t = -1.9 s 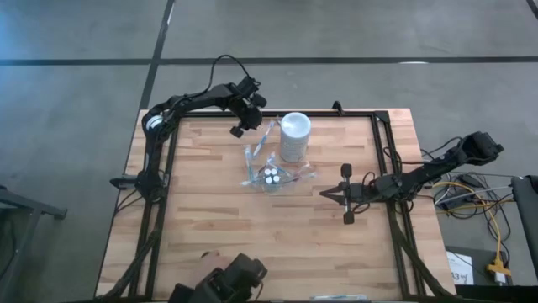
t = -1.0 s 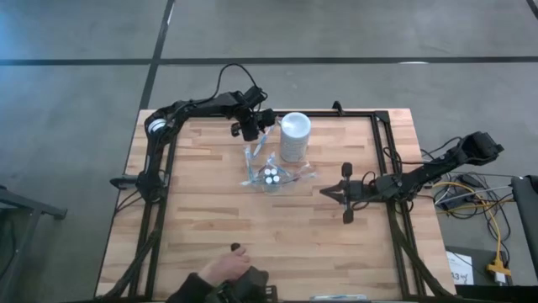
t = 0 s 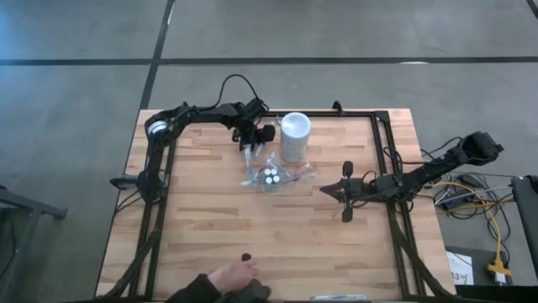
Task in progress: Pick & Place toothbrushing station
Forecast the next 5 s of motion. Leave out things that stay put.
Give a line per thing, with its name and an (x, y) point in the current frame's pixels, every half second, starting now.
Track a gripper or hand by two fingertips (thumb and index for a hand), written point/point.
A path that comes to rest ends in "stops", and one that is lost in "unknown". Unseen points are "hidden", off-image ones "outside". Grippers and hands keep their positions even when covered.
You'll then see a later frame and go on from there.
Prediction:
wrapped blue and white toothbrush: (263, 139) (260, 138) (254, 125) (248, 109) (255, 130) (277, 171) (288, 180) (290, 179) (292, 177) (298, 173) (308, 173)
hand on the left: (246, 259)/(257, 261) (232, 260)/(244, 260) (205, 265)/(216, 264) (184, 272)/(196, 271) outside outside outside outside outside outside outside
robot's left gripper: (264, 144)/(260, 144) (259, 143)/(259, 143) (253, 129)/(253, 129) (243, 99)/(243, 99) (252, 137)/(252, 137) (277, 182)/(277, 182) (287, 182)/(287, 182) (288, 177)/(288, 177) (288, 178)/(288, 178) (285, 172)/(283, 173) (251, 147)/(252, 155)
robot's right gripper: (319, 189)/(319, 189) (319, 189)/(319, 189) (319, 190)/(319, 190) (320, 189)/(320, 189) (323, 198)/(323, 198) (316, 209)/(312, 201) (295, 192)/(292, 180) (282, 193)/(280, 184) (285, 187)/(284, 186) (290, 183)/(290, 182) (298, 181)/(298, 180)

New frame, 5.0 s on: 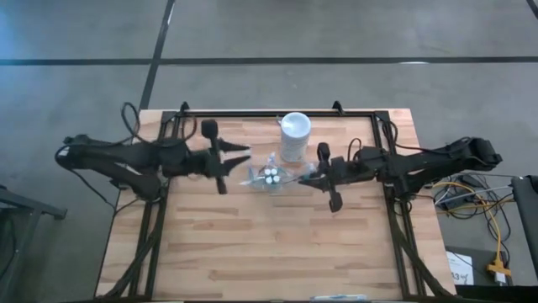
wrapped blue and white toothbrush: (308, 173) (308, 176) (308, 179) (308, 180) (307, 179) (305, 179) (304, 178) (301, 179) (291, 177) (286, 173) (287, 172)
robot's left gripper: (251, 147)/(252, 155) (239, 171)/(239, 176) (233, 171)/(233, 172) (246, 171)/(246, 175) (270, 161)/(271, 173) (298, 166)/(298, 180) (308, 169)/(308, 183) (308, 179)/(307, 181) (292, 177)/(292, 179) (294, 171)/(294, 172) (295, 167)/(296, 168)
robot's right gripper: (298, 181)/(298, 180) (299, 180)/(299, 179) (301, 182)/(301, 181) (300, 185)/(299, 183) (298, 182)/(298, 181) (296, 182)/(296, 181) (295, 181)/(295, 180) (295, 183)/(295, 180) (304, 185)/(304, 174) (327, 176)/(327, 176) (329, 175)/(329, 175)

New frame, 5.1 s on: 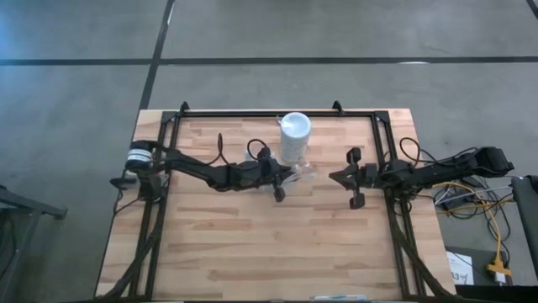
wrapped blue and white toothbrush: (338, 297) (338, 297) (338, 297) (338, 297) (338, 297) (338, 297) (338, 297) (338, 297) (338, 297) (340, 281) (334, 250)
robot's left gripper: (295, 168)/(296, 169) (294, 168)/(295, 170) (294, 163)/(298, 176) (249, 153)/(250, 167) (229, 172)/(229, 172) (225, 175)/(225, 175) (221, 180)/(221, 180) (218, 187)/(218, 188) (219, 188)/(218, 188) (219, 188)/(219, 189) (224, 185)/(224, 186)
robot's right gripper: (329, 175)/(329, 175) (329, 176)/(329, 175) (329, 176)/(329, 176) (328, 176)/(328, 176) (323, 181)/(323, 181) (336, 218)/(336, 218) (336, 269)/(336, 268) outside outside/(354, 297) (356, 290)/(356, 287) (350, 247)/(350, 247)

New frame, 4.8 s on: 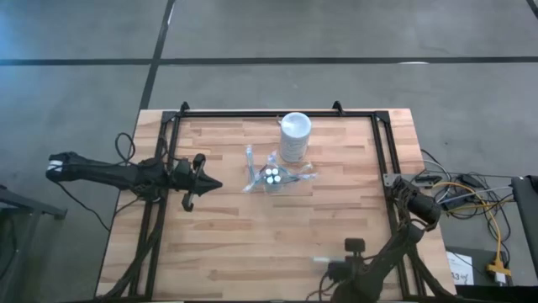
wrapped blue and white toothbrush: (341, 260) (324, 235) (306, 209) (292, 188) (291, 183) (291, 179) (290, 180) (281, 183) (252, 184) (219, 186) (227, 193)
robot's left gripper: (222, 184)/(222, 185) (234, 190)/(233, 192) (256, 194)/(253, 206) (270, 183)/(270, 198) (286, 175)/(286, 191) (290, 174)/(289, 189) (288, 186)/(288, 187) (282, 185)/(282, 186) (255, 184)/(255, 185) (227, 187)/(227, 188) (235, 195)/(235, 196)
robot's right gripper: (354, 264)/(354, 264) (330, 229)/(330, 229) (312, 187)/(312, 187) (304, 176)/(304, 176) (300, 175)/(299, 175) (297, 177)/(297, 177) (294, 182)/(294, 182) (295, 190)/(294, 188) (304, 207)/(304, 198) (297, 238)/(292, 229) (295, 212)/(290, 200)

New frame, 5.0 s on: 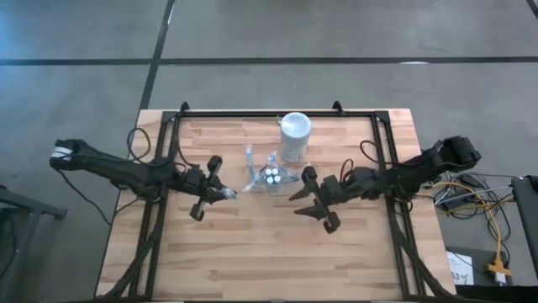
wrapped blue and white toothbrush: (227, 193) (250, 191) (255, 190) (250, 189) (254, 193) (259, 194) (260, 194) (267, 191) (269, 184) (265, 176) (258, 168)
robot's left gripper: (235, 195)/(235, 196) (259, 192)/(258, 194) (264, 191)/(264, 193) (260, 191)/(260, 192) (262, 194)/(261, 196) (268, 197)/(268, 198) (271, 195)/(271, 196) (268, 193)/(268, 197) (238, 196)/(237, 202) (226, 196)/(226, 197) (226, 197)/(226, 197)
robot's right gripper: (295, 212)/(290, 200) (274, 206)/(270, 191) (261, 208)/(258, 195) (264, 207)/(262, 195) (262, 196)/(262, 184) (262, 195)/(262, 184) (262, 195)/(262, 187) (265, 191)/(265, 190) (278, 178)/(278, 178) (262, 176)/(262, 175) (252, 159)/(252, 159)

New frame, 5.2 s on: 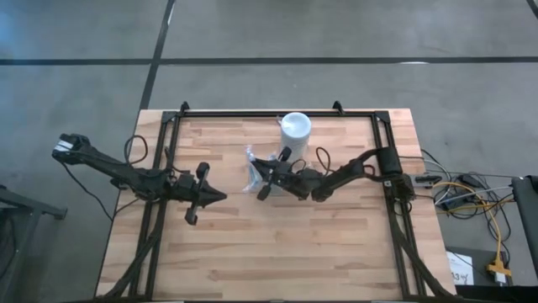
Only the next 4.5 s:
robot's left gripper: (226, 197)/(226, 197) (224, 192)/(224, 192) (224, 192)/(224, 192) (225, 193)/(225, 194) (228, 220)/(228, 220) (249, 202)/(249, 202) (251, 187)/(251, 188) (235, 149)/(235, 150) (237, 108)/(237, 108) (256, 107)/(256, 107)
robot's right gripper: (252, 159)/(252, 159) (251, 161)/(251, 161) (250, 164)/(251, 163) (249, 166)/(254, 157) (276, 173)/(276, 169) (307, 177)/(307, 177) (311, 179)/(311, 179) (319, 183)/(319, 182) (318, 179)/(318, 178) (322, 162)/(323, 162)

